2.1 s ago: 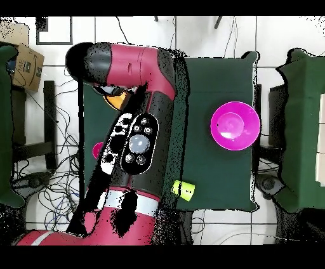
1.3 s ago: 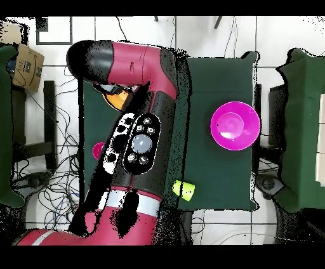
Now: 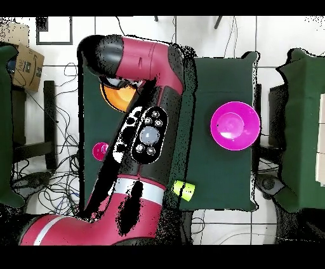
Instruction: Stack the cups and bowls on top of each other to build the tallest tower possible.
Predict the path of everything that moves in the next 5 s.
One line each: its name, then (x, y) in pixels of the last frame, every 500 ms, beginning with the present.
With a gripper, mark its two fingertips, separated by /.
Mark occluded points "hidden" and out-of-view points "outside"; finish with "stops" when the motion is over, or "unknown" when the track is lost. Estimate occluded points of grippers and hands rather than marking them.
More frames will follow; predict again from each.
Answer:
gripper: (139, 77)/(139, 77) (145, 74)/(145, 74) (145, 73)/(145, 73) (146, 75)/(146, 75) (144, 76)/(145, 77) (142, 73)/(149, 81) (143, 73)/(150, 81) (140, 70)/(147, 79) (141, 54)/(149, 65) (166, 47)/(174, 61) (196, 53)/(204, 66)

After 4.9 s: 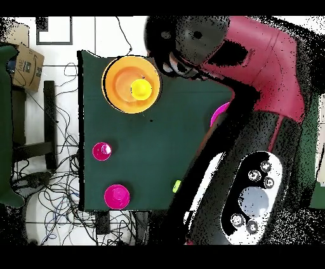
gripper: (198, 55)/(207, 67) (199, 57)/(209, 67) (196, 63)/(206, 73) (204, 73)/(213, 82) (211, 79)/(220, 87) (206, 82)/(217, 87) (202, 88)/(212, 93) (199, 96)/(209, 100) (201, 96)/(211, 100) (203, 92)/(213, 94) (208, 94)/(219, 95)

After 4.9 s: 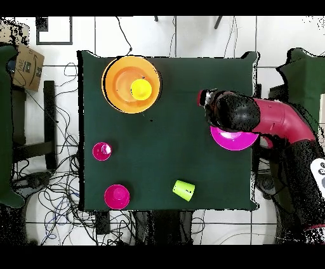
gripper: (205, 93)/(216, 94) (209, 97)/(220, 98) (207, 101)/(218, 102) (205, 103)/(215, 103) (202, 104)/(212, 104) (199, 108)/(209, 108) (197, 108)/(208, 108) (193, 110)/(204, 109) (189, 113)/(200, 112) (185, 116)/(195, 115) (184, 116)/(194, 115)

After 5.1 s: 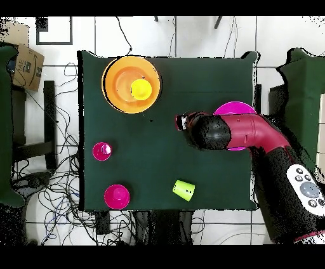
gripper: (184, 116)/(194, 115) (174, 123)/(185, 121) (153, 133)/(165, 130) (126, 136)/(138, 134) (116, 140)/(128, 140) (128, 143)/(140, 143) (134, 148)/(146, 148) (130, 154)/(141, 154) (129, 159)/(140, 158) (130, 165)/(141, 165) (131, 168)/(142, 168)

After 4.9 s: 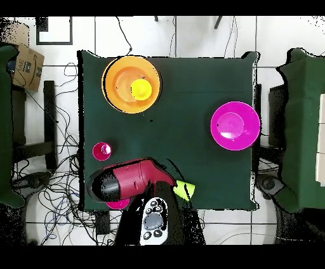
gripper: (132, 167)/(142, 167) (125, 168)/(135, 168) (121, 170)/(131, 170) (126, 171)/(136, 171) (128, 173)/(138, 173) (129, 174)/(138, 174) (125, 171)/(134, 171) (122, 171)/(132, 171) (122, 172)/(131, 172) (119, 172)/(130, 173) (112, 177)/(123, 178)

